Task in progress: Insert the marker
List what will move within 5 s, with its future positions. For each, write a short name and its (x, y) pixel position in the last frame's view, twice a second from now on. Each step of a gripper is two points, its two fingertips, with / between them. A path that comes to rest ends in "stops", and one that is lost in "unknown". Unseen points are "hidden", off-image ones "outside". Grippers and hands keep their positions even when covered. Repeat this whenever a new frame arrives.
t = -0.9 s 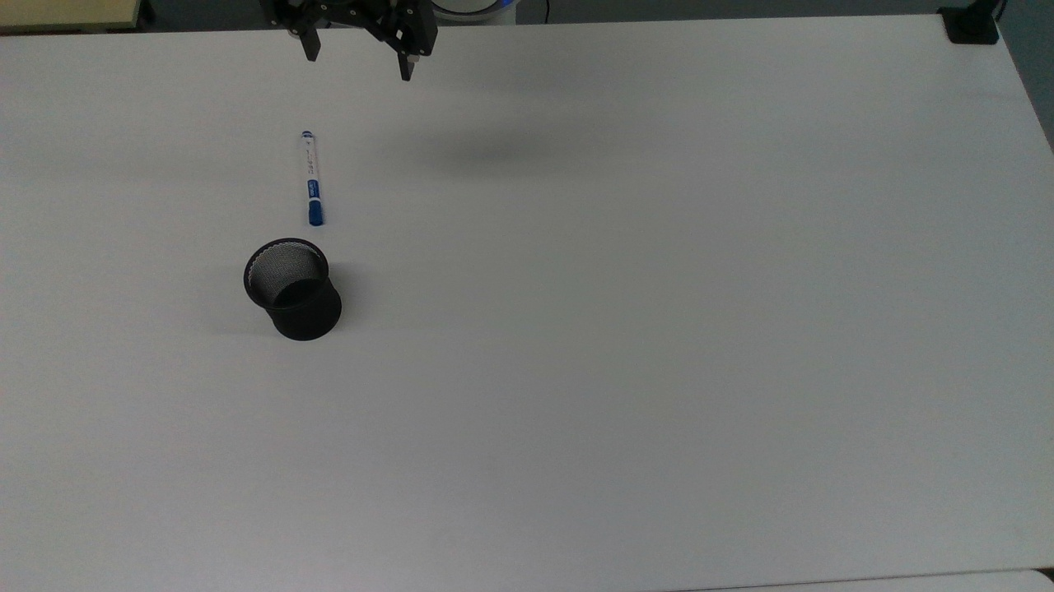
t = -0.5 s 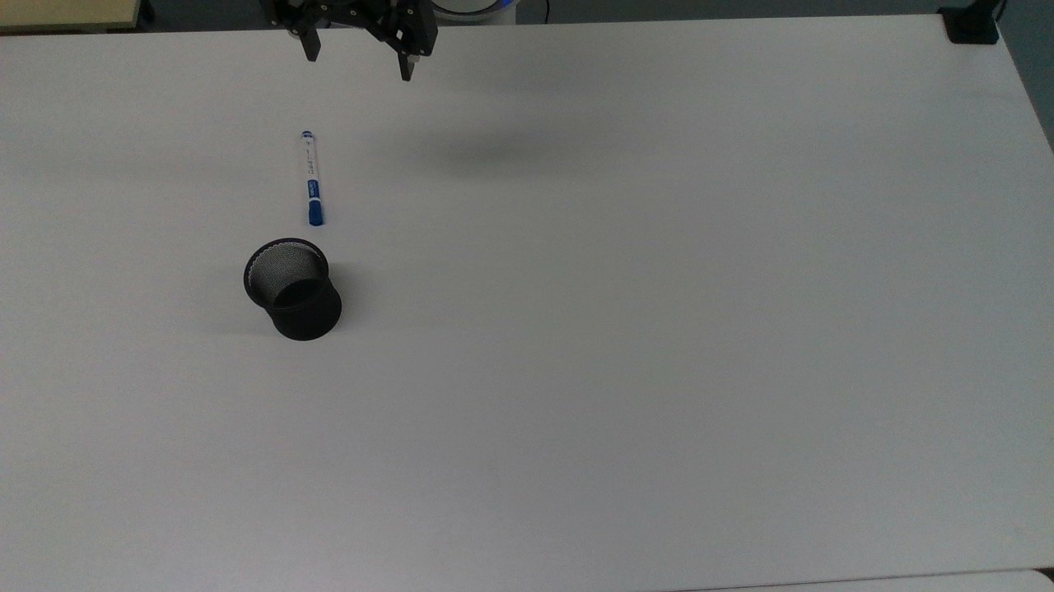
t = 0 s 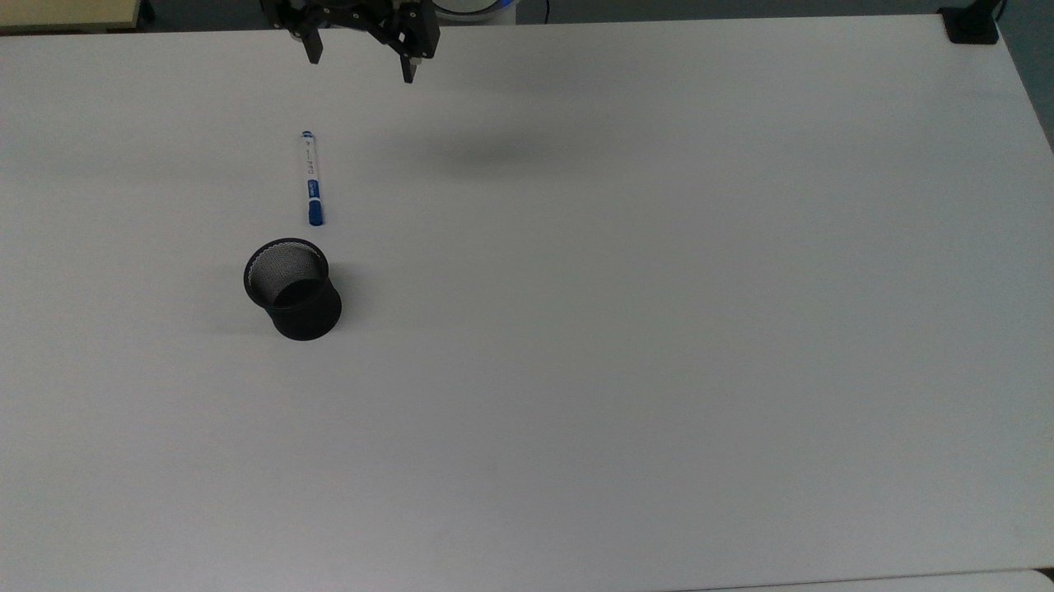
blue and white marker: (311, 178) (311, 178) (311, 178) (311, 178) (312, 179) (314, 180) (316, 173) (301, 176) (236, 226) (223, 275) (240, 286)
black mesh pen cup: (293, 289) (293, 289) (293, 289) (293, 289) (293, 289) (293, 289) (293, 289) (293, 289) (293, 289) (297, 289) (314, 291)
gripper: (322, 59)/(407, 76) (325, 113)/(406, 129) (338, 211)/(403, 217) (307, 215)/(362, 216) (314, 224)/(349, 223) (322, 225)/(335, 224) (316, 216)/(330, 215) (294, 207)/(310, 206) (203, 244)/(223, 245) (190, 306)/(209, 308) (215, 311)/(232, 314)

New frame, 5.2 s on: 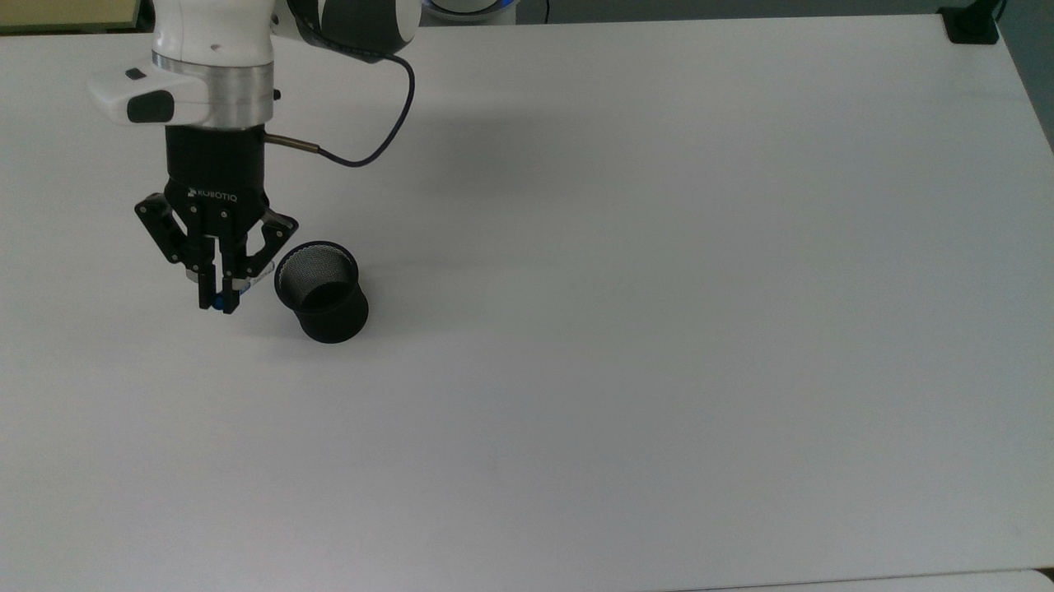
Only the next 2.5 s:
blue and white marker: (245, 286) (298, 286) (315, 305) (311, 296) (308, 288) (308, 288)
gripper: (211, 305)/(229, 308) (244, 299)/(262, 302) (286, 308)/(305, 311) (273, 306)/(296, 309) (270, 278)/(297, 283) (302, 119)/(384, 123)

